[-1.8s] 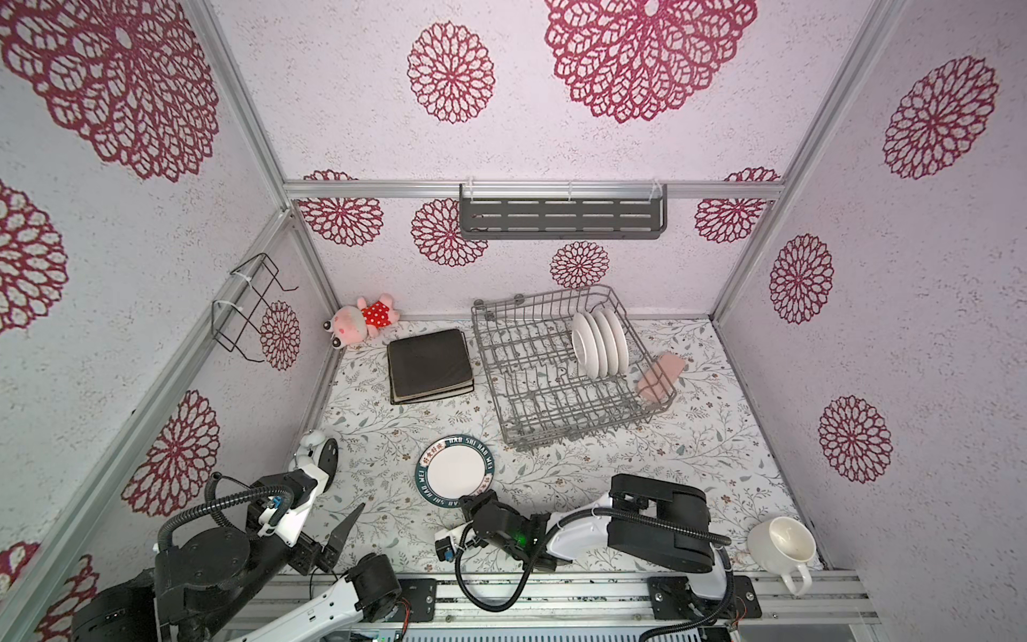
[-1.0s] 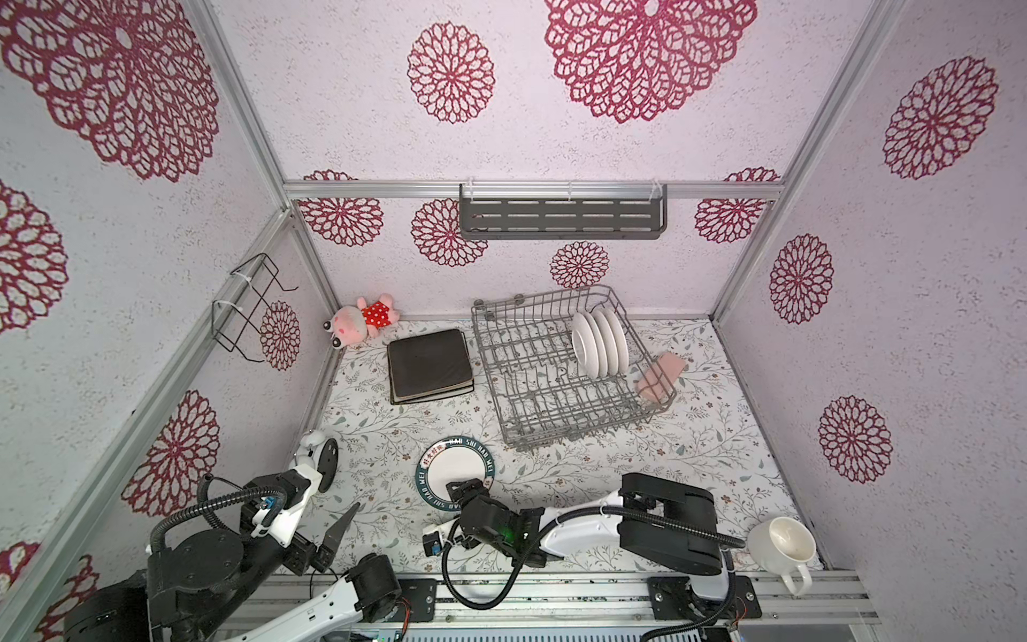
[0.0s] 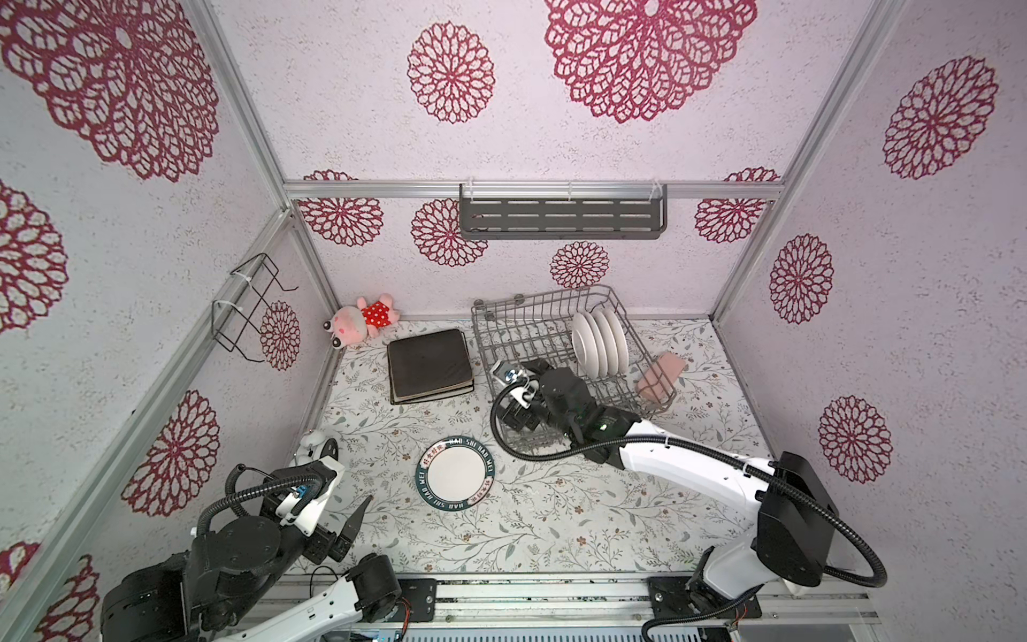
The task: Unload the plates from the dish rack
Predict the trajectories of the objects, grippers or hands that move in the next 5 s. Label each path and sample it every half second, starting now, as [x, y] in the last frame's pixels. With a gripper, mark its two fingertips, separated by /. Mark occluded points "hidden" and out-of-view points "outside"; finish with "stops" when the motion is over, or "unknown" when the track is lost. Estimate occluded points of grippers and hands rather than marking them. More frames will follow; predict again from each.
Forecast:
robot's left gripper: [321, 464]/[371, 498] [337, 449]/[388, 482] [346, 441]/[397, 473] [358, 435]/[408, 469] stops
robot's right gripper: [494, 402]/[521, 366] [549, 357]/[573, 338] [569, 333]/[586, 326] [573, 342]/[588, 338] [581, 349]/[595, 346] [587, 348]/[602, 345] [586, 355]/[600, 352] [587, 353]/[595, 351] [587, 351]/[590, 350] [583, 349]/[586, 348] [581, 334]/[584, 333]

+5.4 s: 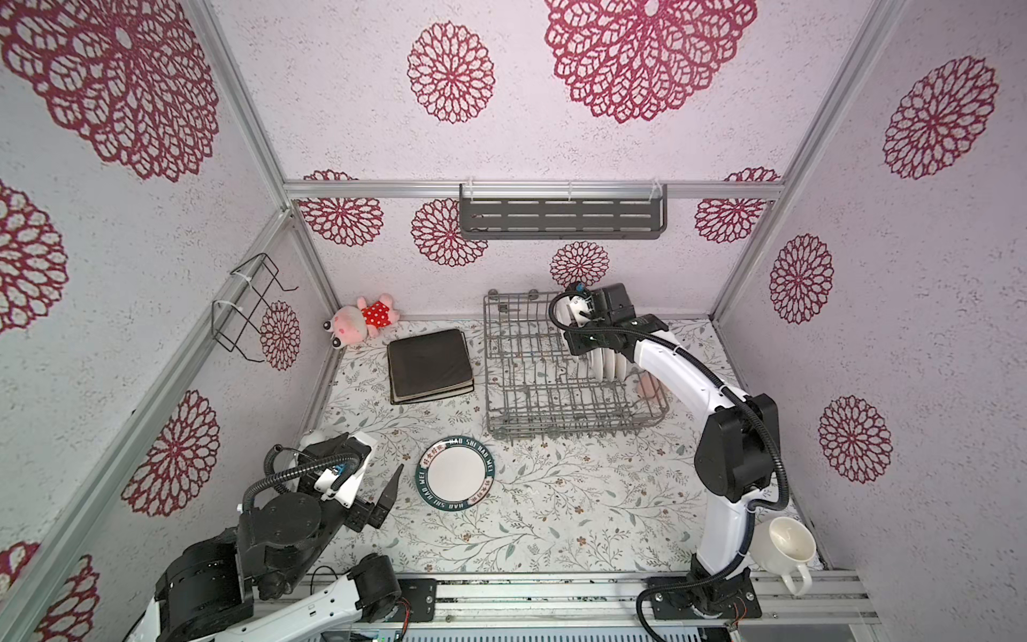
white plate with green rim: [568, 324] [512, 331] [467, 371] [469, 401] [459, 408] [448, 428] [444, 446] [445, 459] [449, 465] [451, 470] [453, 474]
robot's left gripper: [350, 436]/[402, 467] [341, 440]/[394, 470] [335, 443]/[389, 472] [335, 444]/[388, 474] [331, 446]/[385, 476] [331, 447]/[384, 477] [333, 448]/[386, 479] [333, 450]/[385, 481] stops
robot's right gripper: [565, 335]/[567, 334] [522, 351]/[523, 349] [488, 395]/[488, 392] [485, 423]/[485, 421] [478, 432]/[478, 430] [468, 452]/[467, 450] [472, 463]/[471, 461] [469, 476]/[468, 475] [472, 485]/[471, 484] [475, 489]/[474, 488] [477, 494]/[475, 491]

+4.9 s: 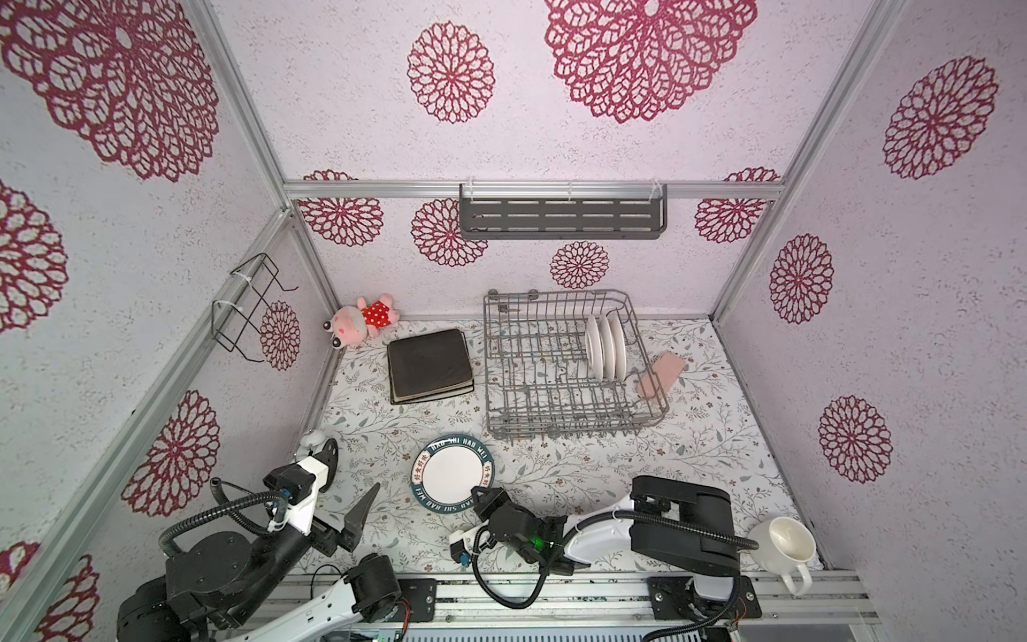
robot's right gripper: [476, 492]/[474, 490] [480, 495]/[476, 489] [479, 497]/[472, 486] [477, 498]/[469, 484] [479, 500]/[470, 483] [482, 500]/[471, 479] [487, 504]/[473, 480] [486, 502]/[473, 476] [491, 503]/[476, 476] [487, 465]/[484, 429] [531, 387]/[554, 358]

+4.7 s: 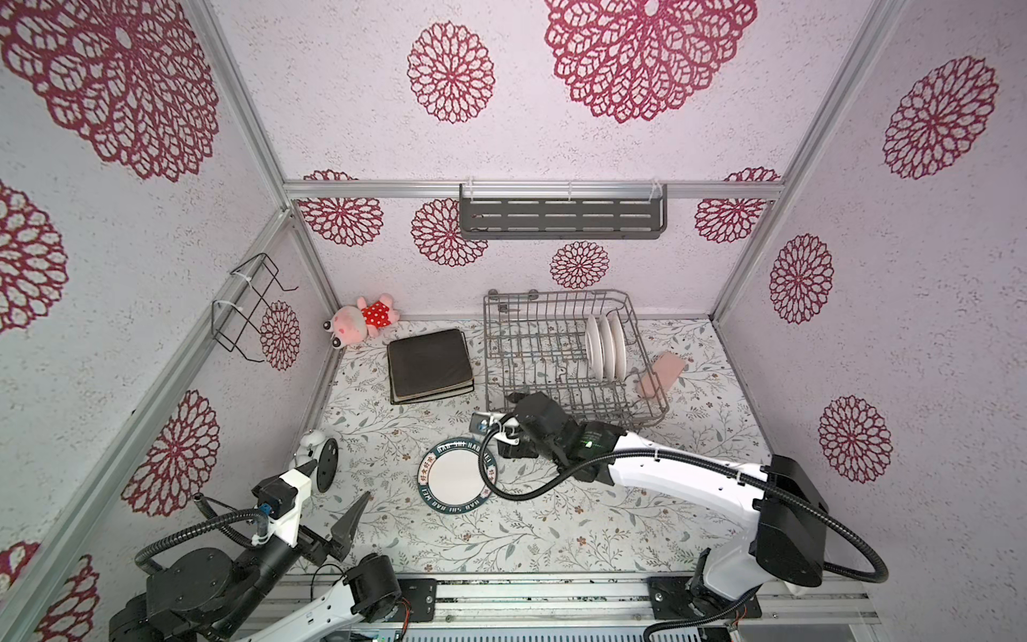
robot's left gripper: [319, 462]/[370, 494] [322, 462]/[373, 494] [326, 460]/[377, 492] [337, 459]/[387, 490] stops
robot's right gripper: [500, 434]/[508, 398] [559, 363]/[585, 346] [583, 355]/[600, 350] [589, 360]/[602, 357] [590, 356]/[602, 354] [590, 350]/[601, 348] [592, 348]/[597, 348] [593, 346]/[594, 346] [590, 336]/[596, 335] [596, 339]/[607, 338] [594, 343]/[606, 342]

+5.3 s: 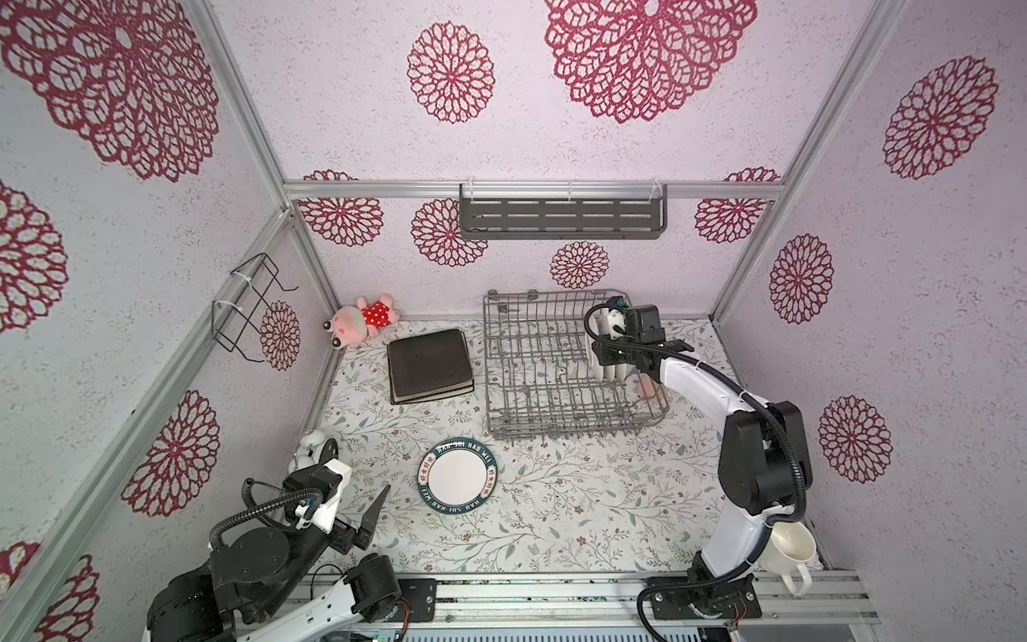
white plate with green rim: [595, 347] [595, 347] [595, 347] [594, 342] [592, 338] [590, 334] [577, 329] [534, 325] [488, 344] [460, 389] [449, 430]
robot's right gripper: [594, 346]/[605, 345] [593, 349]/[602, 348] [595, 346]/[598, 345] [593, 346]/[595, 345] [591, 336]/[593, 335] [589, 335]/[591, 334] [576, 328]/[578, 328] [537, 333]/[538, 331] [493, 365]/[495, 363] [470, 420]/[470, 417] [464, 461]/[464, 459]

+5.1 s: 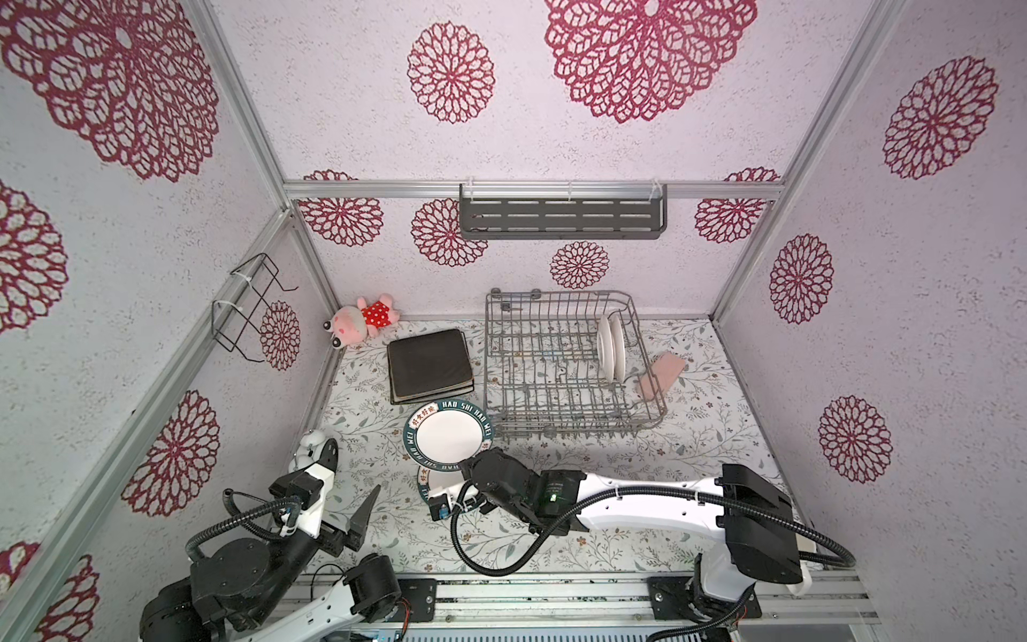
white plate with green rim: [448, 435] [445, 446] [446, 455] [449, 460] [452, 463] [454, 467] [456, 470] stops
robot's right gripper: [464, 464]/[463, 461] [462, 478]/[461, 476] [460, 487]/[459, 485] [467, 494]/[466, 491] [468, 495]/[468, 493] [469, 497]/[468, 495] [471, 499]/[470, 497] [475, 507]/[469, 494] [480, 516]/[470, 497] [478, 520]/[467, 497] [524, 384]/[556, 350]

